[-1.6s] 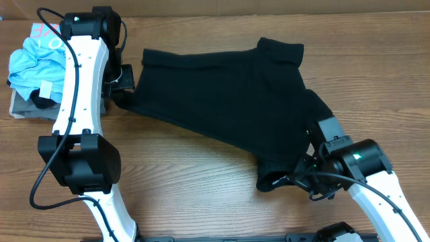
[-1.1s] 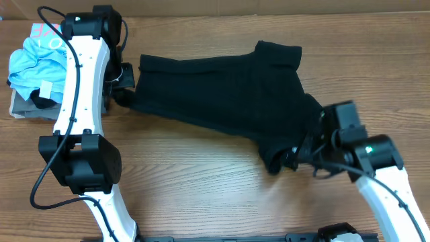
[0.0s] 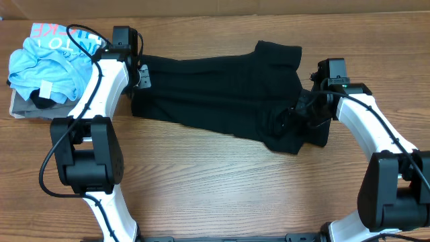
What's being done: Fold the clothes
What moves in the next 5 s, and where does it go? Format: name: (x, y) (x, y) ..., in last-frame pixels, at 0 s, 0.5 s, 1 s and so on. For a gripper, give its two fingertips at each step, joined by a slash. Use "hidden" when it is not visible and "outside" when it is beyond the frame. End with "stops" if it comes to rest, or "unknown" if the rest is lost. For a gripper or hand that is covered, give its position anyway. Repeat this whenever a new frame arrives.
robot's left gripper: (133, 87)/(137, 86) (121, 82)/(151, 77) (111, 22)/(147, 20) (134, 53)/(157, 50) (139, 64)/(161, 60) (147, 66)/(154, 64) (147, 66)/(153, 65) (145, 58)/(146, 58) (145, 64)/(146, 64) stops
robot's right gripper: (299, 112)/(299, 112) (294, 105)/(309, 109) (304, 58)/(334, 62) (304, 65)/(333, 68) (302, 67)/(329, 70) (302, 65)/(329, 68) (303, 61)/(328, 64) (303, 61)/(328, 64) (298, 38)/(321, 40) (283, 48)/(304, 49) (283, 51)/(300, 53)

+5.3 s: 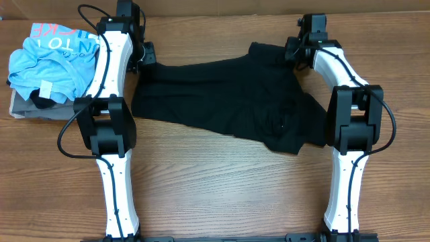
black T-shirt: (235, 97) (237, 97) (237, 100) (237, 107) (238, 113) (238, 113) (238, 114) (246, 114) (258, 116) (259, 116) (261, 118)
robot's left gripper: (146, 67)/(146, 67) (145, 69)/(146, 69) (138, 66)/(138, 66) (132, 81)/(132, 81) (131, 80)/(131, 80) (125, 101)/(147, 99) (114, 81)/(142, 79) (112, 71)/(141, 68) (111, 68)/(141, 65) (113, 71)/(145, 68) (145, 97)/(171, 93)
robot's right gripper: (290, 50)/(294, 51) (294, 51)/(294, 51) (311, 56)/(311, 56) (311, 72)/(311, 72) (309, 123)/(309, 123) (306, 124)/(317, 127) (313, 121)/(334, 131) (310, 131)/(311, 132) (357, 114)/(357, 114) (356, 115)/(356, 115) (356, 114)/(373, 128)

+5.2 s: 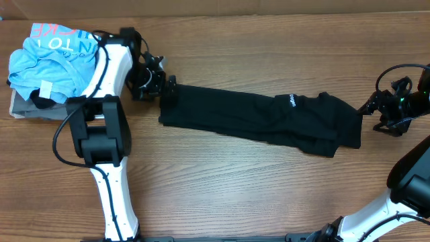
black T-shirt: (262, 118) (263, 119) (247, 113) (241, 112) (253, 112) (261, 115) stops
robot's left gripper: (157, 100)/(180, 97) (173, 106)/(174, 106) (156, 86)/(157, 86) (154, 81)/(155, 81) (200, 80)/(200, 80) (224, 82)/(249, 92) (190, 73)/(220, 80) (150, 66)/(181, 68) (145, 65)/(176, 67) (142, 64)/(174, 66) (142, 63)/(174, 65)
robot's right gripper: (356, 114)/(373, 127) (358, 114)/(372, 125) (331, 110)/(331, 110) (314, 127)/(315, 128) (314, 128)/(314, 128) (314, 129)/(314, 129) (329, 122)/(344, 133) (322, 137)/(337, 147) (326, 139)/(326, 139) (332, 139)/(332, 139) (335, 134)/(335, 134)

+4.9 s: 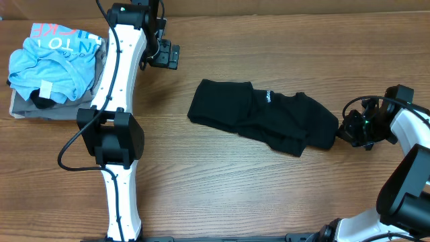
black T-shirt: (263, 116) (262, 116) (262, 116) (262, 116) (264, 116) (269, 115) (253, 110) (239, 108) stops
robot's left gripper: (142, 63)/(174, 65) (142, 62)/(174, 65) (142, 62)/(174, 64) (143, 62)/(174, 64) (142, 62)/(174, 64) (142, 62)/(174, 64) (143, 59)/(174, 62) (143, 57)/(174, 60) (143, 56)/(174, 59) (146, 58)/(177, 60) (176, 73)/(202, 79)
robot's right gripper: (335, 134)/(335, 134) (330, 128)/(339, 134) (318, 132)/(335, 141) (325, 138)/(327, 139) (345, 140)/(345, 140) (353, 117)/(353, 117) (279, 78)/(279, 78) (213, 90)/(213, 90) (187, 99)/(192, 98) (202, 88)/(230, 86) (294, 63)/(322, 75)

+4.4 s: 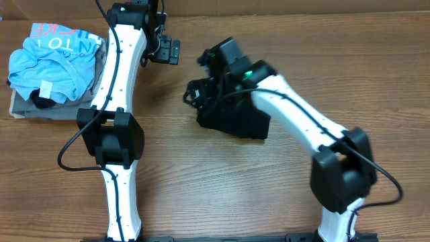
black T-shirt: (235, 110) (236, 109) (237, 108) (239, 108) (172, 76) (105, 45) (51, 24) (50, 44) (45, 64) stops
robot's left gripper: (143, 57)/(175, 59) (170, 68)/(197, 73) (200, 95)/(221, 101) (223, 106)/(224, 107) (186, 53)/(186, 53) (68, 1)/outside (29, 3)/(29, 1) (29, 58)/(34, 49) (7, 87)/(33, 60) outside/(10, 29) outside/(4, 24)
robot's right gripper: (188, 100)/(212, 96) (288, 62)/(316, 74) (297, 63)/(326, 74) (298, 62)/(327, 73) (298, 62)/(327, 73) (296, 69)/(324, 80) (296, 71)/(324, 82) (296, 71)/(324, 82) (296, 71)/(324, 81) (288, 70)/(318, 75) (317, 56)/(358, 51)

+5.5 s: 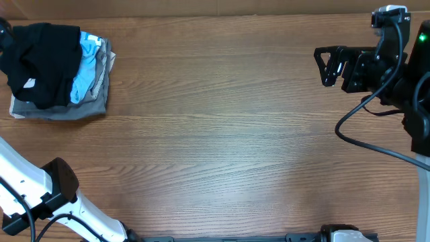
robot's left gripper: outside/(5, 24) outside/(5, 24) outside/(5, 24) outside/(5, 24) outside/(5, 24) outside/(5, 24) outside/(5, 24) outside/(33, 19) (120, 103)/(163, 99) (126, 77)/(169, 82) (124, 109)/(164, 118)
robot's right gripper: (313, 58)/(353, 55) (301, 106)/(339, 92) (300, 133)/(337, 121) (304, 136)/(341, 130) (302, 139)/(337, 135) stops

